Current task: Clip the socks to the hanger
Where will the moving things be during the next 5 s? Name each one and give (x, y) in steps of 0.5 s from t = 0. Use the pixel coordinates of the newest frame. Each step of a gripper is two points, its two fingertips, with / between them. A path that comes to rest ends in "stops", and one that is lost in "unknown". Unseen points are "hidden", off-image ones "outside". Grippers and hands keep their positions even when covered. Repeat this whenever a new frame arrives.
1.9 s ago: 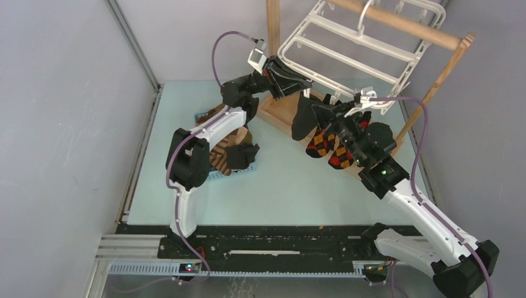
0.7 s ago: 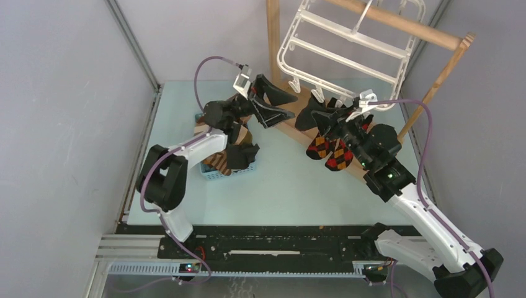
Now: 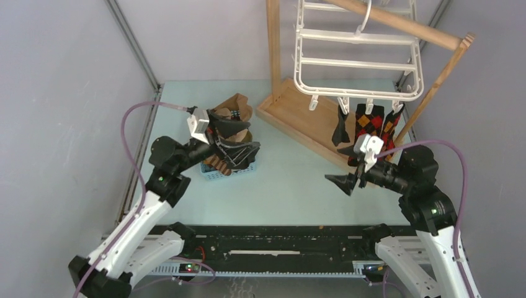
dark grey sock: (340, 128) (322, 128) (318, 120) (307, 113) (306, 112) (302, 107) stops
dark grey sock: (242, 156) (242, 156) (242, 156) (242, 156) (242, 156) (242, 156) (242, 156) (246, 152) (266, 132) (293, 121) (307, 124)
red and orange argyle sock: (367, 128) (343, 131) (336, 131) (324, 128) (323, 125) (316, 122) (316, 122) (311, 124) (313, 125) stops
red and orange argyle sock: (389, 132) (364, 137) (359, 141) (344, 142) (342, 138) (335, 135) (334, 138) stops
robot's left gripper: (251, 124)/(260, 141) (236, 139)/(252, 149) (252, 138)/(264, 153) (268, 128)/(280, 145) (249, 129)/(267, 141) (242, 145)/(255, 153) (242, 145)/(254, 155) (250, 149)/(250, 149) (257, 133)/(257, 133) (279, 109)/(279, 109) (298, 114)/(298, 114)
robot's right gripper: (325, 174)/(337, 150) (332, 185)/(343, 163) (334, 176)/(346, 153) (322, 167)/(330, 143) (306, 179)/(309, 155) (302, 181)/(304, 160) (314, 176)/(319, 157) (314, 176)/(319, 158) (313, 192)/(315, 169) (305, 176)/(311, 145) (300, 164)/(309, 137)

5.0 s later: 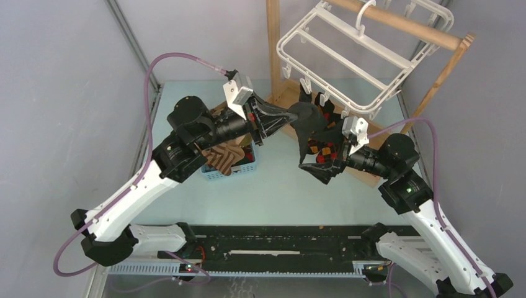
dark grey sock: (307, 124) (308, 123) (301, 124) (288, 118) (281, 114) (276, 114) (273, 126) (294, 165) (295, 159) (293, 157) (289, 159)
robot's left gripper: (298, 114)/(298, 114) (306, 115)/(306, 115) (298, 114)/(298, 114) (285, 109)/(285, 109) (280, 104)/(280, 104) (276, 102)/(276, 102) (260, 96)/(268, 97) (248, 149)/(259, 167) (270, 155)/(276, 170) (280, 159)/(282, 169) (285, 157)/(285, 157)
robot's right gripper: (300, 164)/(309, 137) (294, 155)/(303, 135) (296, 147)/(296, 147) (295, 159)/(302, 140) (275, 146)/(291, 127) (268, 135)/(281, 124) (272, 140)/(272, 140) (281, 160)/(281, 160) (290, 151)/(290, 151) stops

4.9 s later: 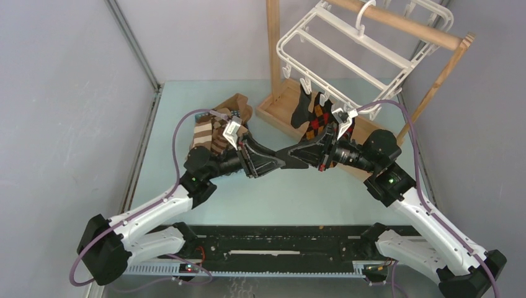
dark grey sock: (292, 157) (281, 163) (282, 176) (283, 177) (286, 177) (299, 174) (302, 153) (292, 133) (285, 120) (288, 111) (292, 108)
robot's left gripper: (284, 156)/(285, 161) (277, 152)/(277, 152) (276, 166)/(276, 166) (277, 166)/(277, 166) (279, 166)/(279, 166) (267, 158)/(269, 156) (256, 123)/(267, 145) (239, 93)/(250, 110) (252, 68)/(254, 86) (261, 48)/(262, 65) (273, 50)/(272, 66)
robot's right gripper: (289, 151)/(289, 151) (296, 161)/(299, 149) (303, 194)/(301, 171) (290, 189)/(287, 170) (288, 172)/(288, 172) (299, 165)/(299, 165) (305, 140)/(305, 140) (287, 116)/(287, 116) (286, 100)/(286, 100) (291, 89)/(291, 89) (293, 88)/(293, 88)

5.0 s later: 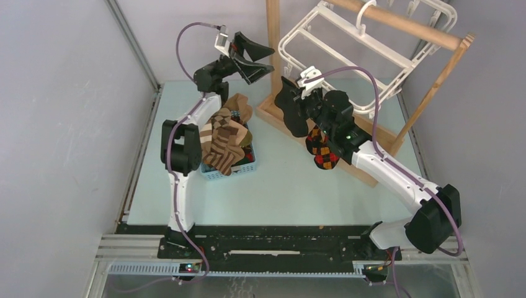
dark grey sock: (292, 108) (299, 111) (303, 114) (305, 116) stops
red and orange argyle sock: (321, 128) (330, 131) stops
red and orange argyle sock: (333, 142) (345, 142) (350, 143) stops
robot's left gripper: (274, 51)/(274, 67) (290, 58)/(287, 73) (297, 65)/(294, 80) (290, 66)/(287, 82) (298, 68)/(294, 87) (301, 71)/(297, 90) (301, 70)/(297, 85) (301, 71)/(297, 85) (301, 71)/(297, 86) (301, 74)/(297, 88) (300, 77)/(298, 84)
robot's right gripper: (294, 89)/(294, 89) (302, 92)/(302, 92) (305, 95)/(305, 95) stops

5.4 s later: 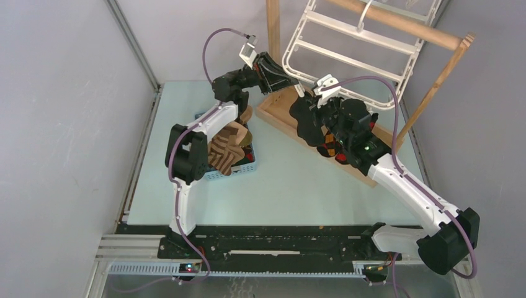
dark grey sock: hidden hidden hidden hidden hidden hidden hidden (317, 117) (318, 121) (326, 121) (334, 122)
dark grey sock: (307, 120) (307, 127) (306, 126) (305, 121) (305, 119) (305, 119) (300, 116) (295, 113) (292, 119) (302, 116) (305, 123)
red and orange argyle sock: (332, 133) (333, 134) (333, 132) (332, 132) (331, 133) (330, 133) (332, 132) (334, 131) (330, 136) (348, 132) (352, 130)
red and orange argyle sock: (355, 140) (352, 141) (352, 141) (352, 141) (351, 142) (351, 142) (355, 142) (359, 142) (357, 148) (370, 139) (391, 137)
robot's left gripper: (299, 79)/(299, 80) (298, 79)/(298, 80) (298, 79)/(298, 80) (298, 80)/(298, 81) (298, 80)/(298, 81) (299, 78)/(297, 83) (296, 73)/(291, 86) (275, 86)/(274, 99) (262, 84)/(261, 102) (247, 72)/(259, 82) (236, 86)/(253, 95)
robot's right gripper: (309, 99)/(309, 99) (308, 110)/(308, 110) (305, 111)/(305, 111) (306, 101)/(306, 101) (306, 99)/(306, 99) (306, 97)/(306, 97) (306, 99)/(306, 99) (315, 125)/(326, 113) (333, 136)/(339, 131) (362, 128)/(366, 127) (390, 126)/(397, 126)

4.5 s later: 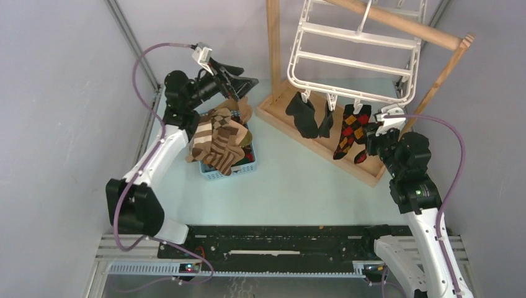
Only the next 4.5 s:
dark grey sock: (326, 121) (335, 122) (339, 126) (325, 123) (320, 117) (307, 115) (320, 117) (341, 127) (341, 124) (330, 123)
dark grey sock: (303, 115) (305, 123) (312, 126) (300, 122) (295, 112) (286, 106) (298, 110) (316, 132) (314, 129) (302, 122)
red and orange argyle sock: (349, 132) (353, 130) (359, 131) (342, 132) (342, 129) (325, 129) (338, 130) (363, 129) (362, 128) (343, 134)
red and orange argyle sock: (371, 138) (392, 137) (391, 137) (366, 139) (366, 139) (350, 141) (377, 140) (391, 132) (385, 129) (367, 139)
robot's left gripper: (244, 70)/(258, 80) (237, 89)/(253, 97) (231, 104)/(248, 110) (249, 103)/(260, 106) (267, 100)/(276, 105) (266, 98)/(276, 103) (262, 101)/(274, 108) (253, 105)/(268, 118) (234, 111)/(254, 124) (221, 118)/(243, 126)
robot's right gripper: (364, 128)/(369, 127) (393, 126)/(400, 126) (396, 128)/(409, 127) (351, 160)/(362, 149) (308, 149)/(316, 138) (329, 136)/(339, 130) (362, 130)/(372, 128) (367, 142)/(389, 135) (363, 154)/(390, 153) (373, 139)/(400, 142)

